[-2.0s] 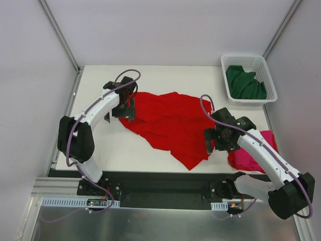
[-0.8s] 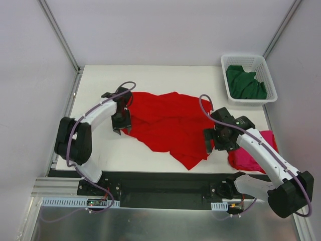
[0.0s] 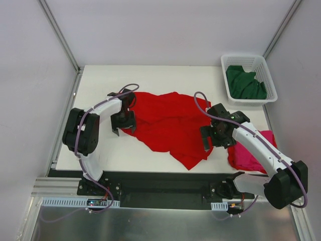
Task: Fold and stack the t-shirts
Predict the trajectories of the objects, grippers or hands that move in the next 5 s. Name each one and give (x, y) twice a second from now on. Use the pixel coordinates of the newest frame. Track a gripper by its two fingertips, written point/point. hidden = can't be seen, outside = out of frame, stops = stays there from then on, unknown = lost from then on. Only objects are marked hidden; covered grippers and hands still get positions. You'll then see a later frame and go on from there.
red t-shirt: (169, 125) (168, 125) (164, 127) (160, 129) (159, 128) (157, 126) (152, 121) stops
robot's left gripper: (119, 135)/(131, 133) (127, 135)/(127, 135) (122, 142)/(123, 142) (110, 135)/(129, 130) (113, 124)/(130, 123) (121, 114)/(121, 114) (110, 100)/(124, 96) (112, 107)/(128, 100) (108, 136)/(124, 129) (100, 141)/(117, 134) (100, 143)/(117, 136)
robot's right gripper: (206, 150)/(224, 147) (207, 151)/(225, 148) (207, 151)/(224, 148) (206, 150)/(223, 147) (203, 141)/(221, 138) (197, 132)/(215, 130) (200, 141)/(218, 139) (195, 121)/(212, 120) (180, 148)/(196, 146) (174, 166)/(189, 158) (170, 175)/(184, 166)

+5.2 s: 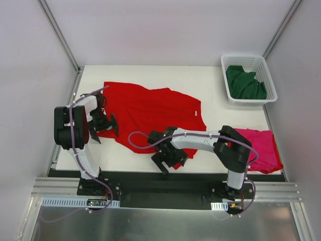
red t-shirt: (152, 121) (152, 121) (152, 122) (152, 122) (152, 122) (152, 122) (153, 121) (159, 117) (159, 117) (158, 118) (157, 118)
robot's left gripper: (100, 142)/(117, 136) (98, 142)/(115, 135) (97, 143)/(114, 137) (92, 148)/(109, 142) (92, 131)/(108, 124) (99, 133)/(105, 130) (98, 119)/(99, 119) (100, 96)/(100, 95) (108, 103)/(109, 102) (106, 110)/(118, 103) (94, 122)/(106, 114)
robot's right gripper: (168, 176)/(182, 166) (166, 173)/(178, 162) (172, 172)/(176, 168) (176, 171)/(176, 171) (178, 166)/(179, 165) (179, 165)/(179, 165) (179, 164)/(180, 164) (183, 160)/(183, 160) (186, 161)/(187, 161) stops

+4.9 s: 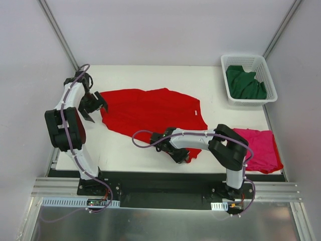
red t-shirt: (157, 118) (157, 118) (157, 118) (157, 118) (156, 120) (155, 121) (153, 123) stops
robot's left gripper: (95, 121)/(107, 113) (98, 139)/(107, 127) (100, 133)/(106, 121) (110, 129)/(114, 116) (111, 119)/(111, 119) (113, 127)/(113, 126) (108, 138)/(109, 136) (95, 148)/(107, 133) (90, 154)/(105, 142) (95, 152)/(108, 140) (108, 143)/(109, 142)

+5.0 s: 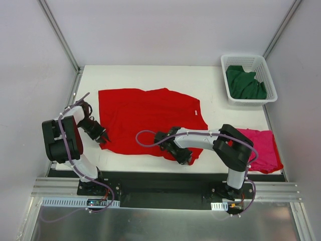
red t-shirt: (152, 125) (150, 126) (148, 127) (147, 127) (148, 127) (150, 123) (150, 118) stops
robot's left gripper: (108, 143)/(109, 142) (103, 137)/(104, 136) (97, 153)/(112, 140) (115, 116)/(127, 105) (142, 111)/(154, 101) (145, 107)/(155, 96) (146, 101)/(154, 89) (122, 107)/(134, 95) (101, 148)/(114, 135) (93, 147)/(106, 134) (92, 148)/(105, 137)
robot's right gripper: (188, 163)/(189, 163) (187, 163)/(188, 163) (188, 162)/(188, 162) (189, 162)/(190, 162) (190, 162)/(190, 161) (189, 161)/(190, 161) (190, 161)/(190, 160) (188, 161)/(188, 161) (184, 162)/(185, 161) (179, 164)/(180, 164) (180, 163)/(180, 163)

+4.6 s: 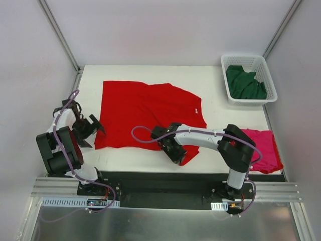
red t-shirt: (150, 117) (150, 117) (150, 117) (150, 117) (151, 118) (152, 121) (153, 123) stops
robot's left gripper: (92, 146)/(105, 134) (94, 149)/(105, 139) (101, 144)/(102, 144) (102, 141)/(102, 140) (102, 138)/(103, 138) (102, 138)/(103, 138) (102, 137)/(103, 137) (103, 137)/(103, 137) (104, 137)/(104, 136) (93, 129)/(104, 115) (110, 117)/(120, 104)
robot's right gripper: (179, 164)/(180, 163) (180, 163)/(180, 162) (180, 163)/(181, 163) (181, 163)/(182, 163) (179, 162)/(179, 162) (168, 176)/(170, 175) (168, 166)/(181, 161) (187, 163)/(197, 158) (189, 141)/(200, 137) (192, 130)/(208, 126) (196, 122)/(211, 122)

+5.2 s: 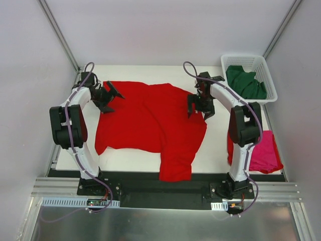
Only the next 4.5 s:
red t-shirt: (153, 124) (153, 124) (153, 123) (155, 120) (158, 115) (159, 113) stops
robot's left gripper: (115, 110)/(124, 98) (116, 107)/(125, 95) (115, 110)/(125, 98) (116, 107)/(126, 95) (118, 105)/(127, 92) (118, 103)/(127, 91) (109, 107)/(121, 95) (112, 146)/(121, 132) (105, 143)/(117, 131) (104, 147)/(115, 135)
robot's right gripper: (189, 118)/(204, 119) (182, 110)/(197, 112) (182, 118)/(197, 119) (185, 112)/(200, 113) (188, 104)/(203, 106) (188, 98)/(202, 101) (185, 110)/(201, 111) (190, 149)/(206, 152) stops

